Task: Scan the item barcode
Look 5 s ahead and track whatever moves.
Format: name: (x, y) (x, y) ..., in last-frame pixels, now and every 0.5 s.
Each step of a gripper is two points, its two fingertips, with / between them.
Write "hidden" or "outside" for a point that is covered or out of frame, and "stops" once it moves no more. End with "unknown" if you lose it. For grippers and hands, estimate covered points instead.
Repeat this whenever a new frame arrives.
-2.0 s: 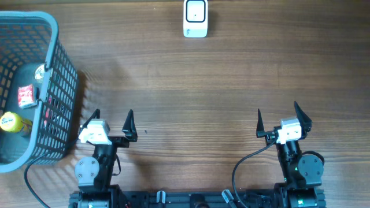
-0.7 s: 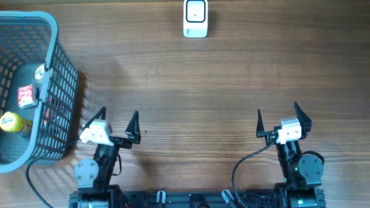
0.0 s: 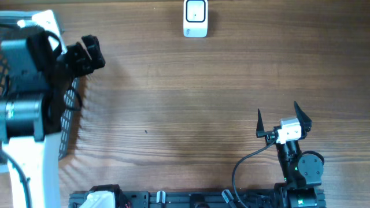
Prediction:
yellow bottle: hidden (16, 124) (16, 124) (16, 124) (16, 124) (17, 122) (16, 104) (19, 62) (112, 45) (172, 85) (172, 87)
robot's left gripper: (58, 51)/(96, 41) outside outside (8, 141)/(13, 111) (12, 139)/(16, 112) (17, 134)/(19, 120) (14, 116)/(15, 103) outside (131, 41)/(140, 34) (161, 79)/(173, 83) (171, 79)/(181, 90)

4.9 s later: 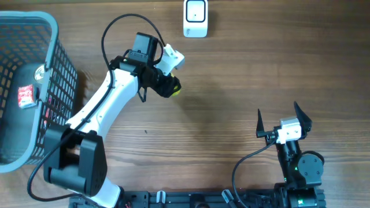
red and white tissue pack: (27, 96) (27, 96) (27, 96) (27, 96) (27, 96) (27, 96) (27, 96) (27, 96) hidden hidden (82, 35)
small tin can: (44, 74) (44, 74) (44, 74) (44, 74) (44, 74) (44, 74) (44, 74) (44, 74) (52, 75) hidden hidden
robot's left gripper: (168, 78)/(179, 87) (164, 82)/(179, 96) (151, 46)/(176, 62) outside (15, 88)/(42, 74) (6, 109)/(33, 96) (18, 104)/(41, 95) (21, 102)/(34, 97) (34, 98)/(41, 94) outside (90, 43)/(103, 47)

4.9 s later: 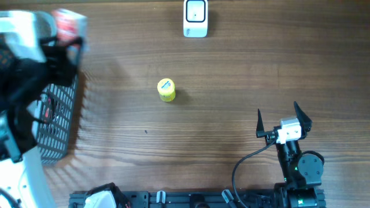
red and white tissue pack: (70, 29) (132, 59) (140, 93) stops
robot's left gripper: (67, 36)/(81, 39) (124, 62)/(134, 65) (133, 78)/(143, 81) (119, 64)/(143, 69) outside/(25, 27) outside/(14, 60) outside outside outside/(14, 87) (11, 116)/(41, 100) (28, 120)/(58, 115)

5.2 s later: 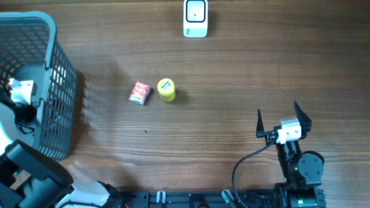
black and red foil packet: (51, 113) (51, 113) (51, 113) (51, 112) (45, 88) (38, 58) (34, 36) (22, 23) (68, 6) (133, 11) (148, 35)
robot's left gripper: (24, 117)/(55, 115) (31, 117)/(60, 117) (33, 115)/(54, 113) (42, 120)/(53, 115) (46, 118)/(47, 118) (39, 81)/(39, 81) (36, 44)/(36, 44) (20, 28)/(20, 28) outside outside (147, 40)/(147, 40)

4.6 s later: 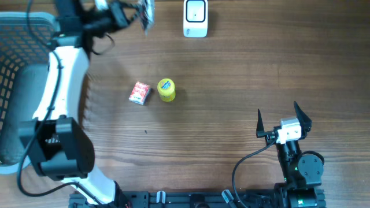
black and red foil packet: (147, 13) (148, 41) (149, 64) stops
robot's left gripper: (142, 9)/(142, 9) (145, 42)/(145, 42) (148, 62)/(148, 62) (132, 53)/(159, 53) outside/(25, 10) (5, 84)/(20, 56) (40, 84)/(57, 61) (47, 89)/(64, 68) (52, 87)/(69, 67) (51, 86)/(69, 66) (50, 83)/(68, 62)

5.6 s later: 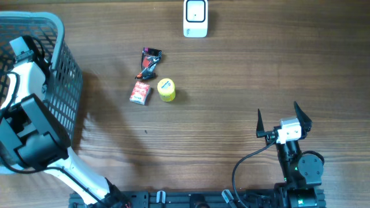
small tin can: (64, 76) (64, 76) (65, 76) (65, 76) hidden hidden (97, 34) (162, 34) hidden (202, 98) (202, 98)
robot's left gripper: (55, 84)/(72, 65) (57, 86)/(73, 67) (60, 91)/(73, 76) (60, 89)/(72, 76) (38, 70)/(50, 55) (18, 53)/(32, 34) (88, 29)/(104, 17) (191, 56)/(210, 56) (209, 82)/(224, 93) (196, 86)/(209, 98) (191, 86)/(210, 103)

